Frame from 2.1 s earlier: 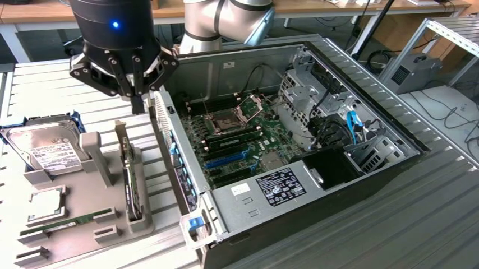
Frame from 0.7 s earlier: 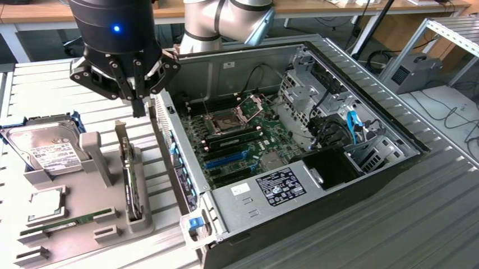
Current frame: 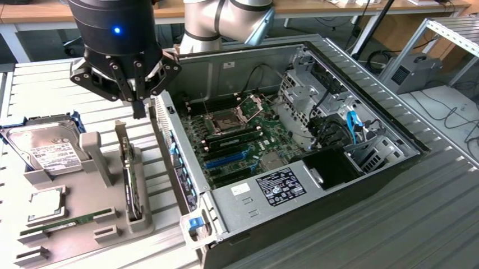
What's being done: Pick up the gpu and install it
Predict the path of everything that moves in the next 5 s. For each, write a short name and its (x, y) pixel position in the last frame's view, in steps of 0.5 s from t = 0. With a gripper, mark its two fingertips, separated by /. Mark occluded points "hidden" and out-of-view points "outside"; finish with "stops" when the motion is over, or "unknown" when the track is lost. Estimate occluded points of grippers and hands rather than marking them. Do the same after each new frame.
gripper: (141, 114)/(141, 114) (142, 115)/(141, 115) (142, 116)/(141, 116) (142, 117)/(142, 117) (142, 118)/(142, 118) (143, 120)/(142, 120) (143, 121)/(143, 121) stops

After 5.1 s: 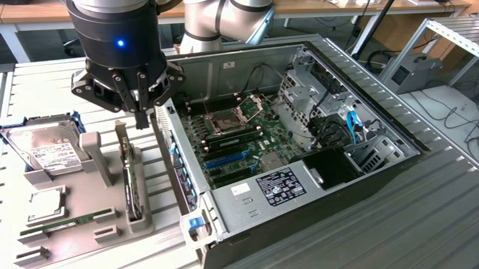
gripper: (144, 125)/(144, 125) (145, 125)/(144, 125) (145, 126)/(144, 126) (146, 129)/(145, 129) (145, 133)/(145, 133) (156, 131)/(132, 135) (151, 140)/(127, 145) stops

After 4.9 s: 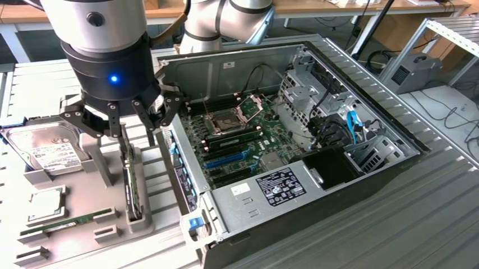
gripper: (152, 142)/(128, 147) (152, 143)/(128, 148) (152, 143)/(128, 148) (152, 144)/(128, 149) (152, 145)/(128, 149) (151, 145)/(128, 150) (149, 147)/(126, 152) (146, 149)/(122, 153) (143, 150)/(119, 155) (141, 151)/(117, 156) (138, 153)/(114, 158)

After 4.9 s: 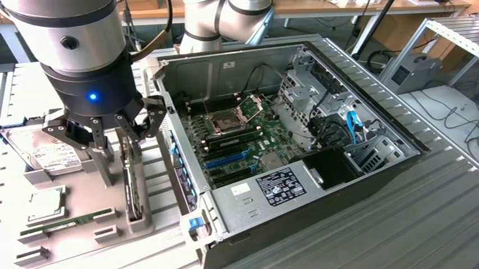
gripper: (139, 152)/(115, 157) (136, 154)/(112, 159) (134, 155)/(110, 160) (132, 157)/(108, 162) (131, 158)/(107, 163) (130, 159)/(106, 164) (130, 160)/(106, 165) (129, 160)/(105, 166) stops

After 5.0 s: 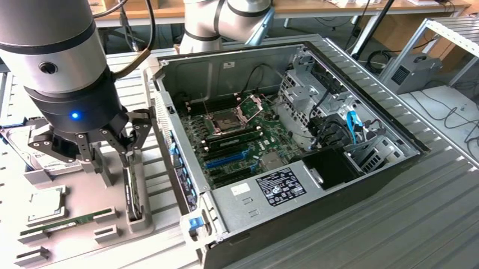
gripper: (127, 163)/(103, 168) (126, 164)/(102, 169) (126, 165)/(102, 170) (125, 165)/(101, 171) (125, 166)/(101, 172) (124, 167)/(100, 172) (124, 168)/(100, 173) (123, 169)/(100, 174) stops

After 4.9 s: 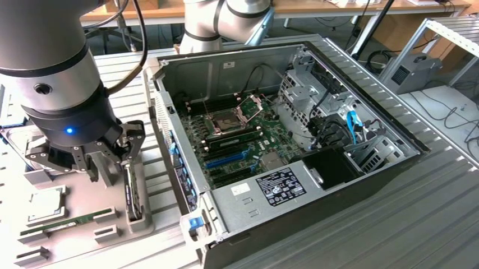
gripper: (122, 171)/(99, 177) (121, 173)/(98, 178) (122, 173)/(98, 179) (124, 174)/(101, 179) (127, 174)/(105, 179) (131, 174)/(108, 179) (133, 174)/(111, 179) (136, 175)/(114, 180) (137, 176)/(116, 181) stops

